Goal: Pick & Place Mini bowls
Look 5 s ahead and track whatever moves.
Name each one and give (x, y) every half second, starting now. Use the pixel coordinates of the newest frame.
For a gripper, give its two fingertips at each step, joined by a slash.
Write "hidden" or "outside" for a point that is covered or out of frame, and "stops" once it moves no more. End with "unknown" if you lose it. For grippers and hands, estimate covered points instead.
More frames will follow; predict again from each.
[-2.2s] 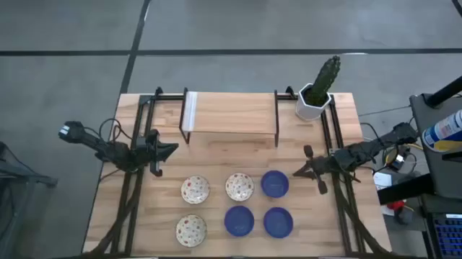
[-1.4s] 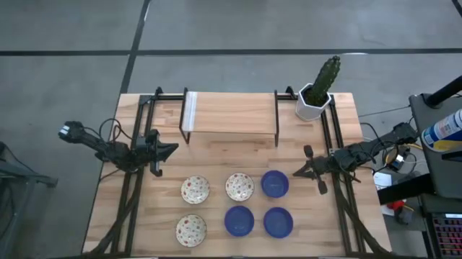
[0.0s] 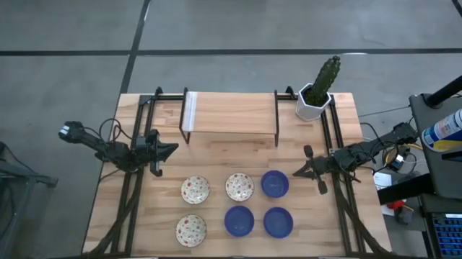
blue bowl: (274, 184) (274, 184) (274, 184) (274, 184) (274, 184) (274, 184) (274, 184) (273, 181) (268, 175) (263, 168) (258, 150)
robot's right gripper: (293, 175)/(293, 175) (293, 175)/(293, 175) (293, 173)/(293, 173) (286, 179)/(285, 175) (287, 202)/(284, 198) (281, 202)/(278, 195) (280, 201)/(277, 194) (280, 194)/(279, 190) (279, 189)/(279, 189) (267, 183)/(267, 183) (256, 164)/(256, 164)

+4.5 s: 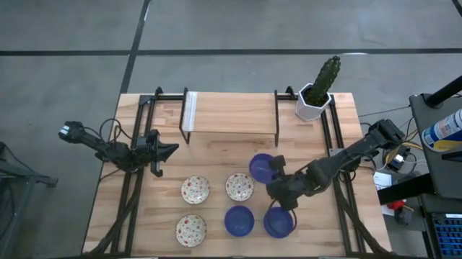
blue bowl: (263, 168) (258, 150) (253, 132) (254, 116) (255, 109) (257, 109) (258, 110) (259, 110) stops
robot's right gripper: (267, 183)/(267, 183) (256, 164)/(256, 164) (254, 149)/(254, 149) (254, 128)/(254, 128) (253, 123)/(253, 123) (254, 124)/(254, 124) (257, 124)/(257, 124) (258, 124)/(258, 124) (259, 124)/(259, 120) (261, 127)/(261, 123) (265, 166)/(265, 162)

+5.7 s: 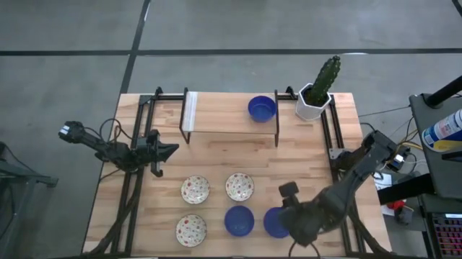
blue bowl: (278, 222) (278, 222) (278, 222) (278, 222) (278, 222) (277, 221) (275, 209) (272, 195) (269, 181) (260, 156) (256, 117)
robot's right gripper: (283, 218)/(280, 210) (284, 240)/(280, 231) (285, 241)/(281, 233) (284, 242)/(281, 236) (284, 240)/(282, 234) (283, 237)/(283, 235) (284, 231)/(284, 231) (282, 220)/(282, 220) (274, 199)/(274, 199) (264, 173)/(264, 173) (256, 132)/(256, 132)

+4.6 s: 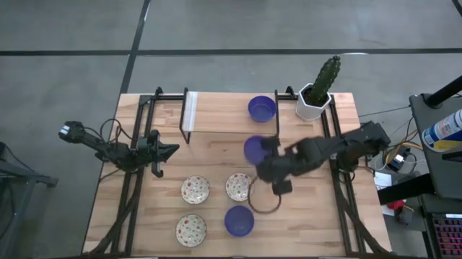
blue bowl: (258, 150) (256, 109) (260, 100) (259, 102) (260, 103) stops
robot's right gripper: (262, 166)/(262, 166) (256, 125)/(256, 125) (258, 109)/(258, 109) (260, 114)/(260, 114) (260, 115)/(260, 115) (261, 116)/(261, 116) (262, 116)/(263, 113) (262, 116)/(263, 113) (257, 139)/(257, 135) (257, 190)/(255, 186) (261, 228)/(259, 225)

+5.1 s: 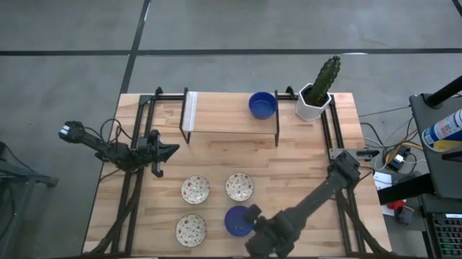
blue bowl: (239, 221) (239, 221) (239, 221) (239, 221) (239, 221) (238, 220) (240, 219) (243, 208) (248, 183) (252, 143) (255, 108)
robot's right gripper: (261, 233)/(259, 230) (255, 237)/(253, 235) (251, 235)/(249, 233) (250, 234)/(248, 232) (249, 230)/(247, 228) (248, 230)/(247, 229) (248, 229)/(248, 229) (251, 220)/(251, 220) (255, 201)/(255, 201) (255, 160)/(255, 160) (253, 125)/(253, 125)

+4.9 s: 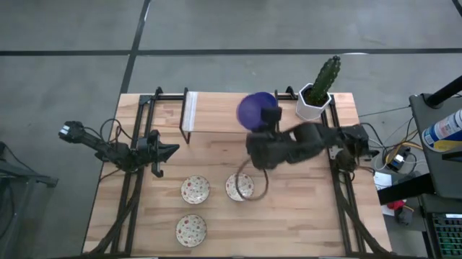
blue bowl: (254, 112) (260, 89) (263, 85) (263, 87) (262, 92) (262, 96) (263, 100) stops
robot's right gripper: (254, 130)/(254, 130) (257, 107)/(257, 107) (262, 95)/(262, 95) (256, 103)/(256, 103) (257, 105)/(257, 105) (259, 106)/(259, 106) (260, 110)/(260, 110) (261, 115)/(261, 115) (262, 114)/(263, 112) (263, 113)/(264, 110) (267, 110)/(267, 110)

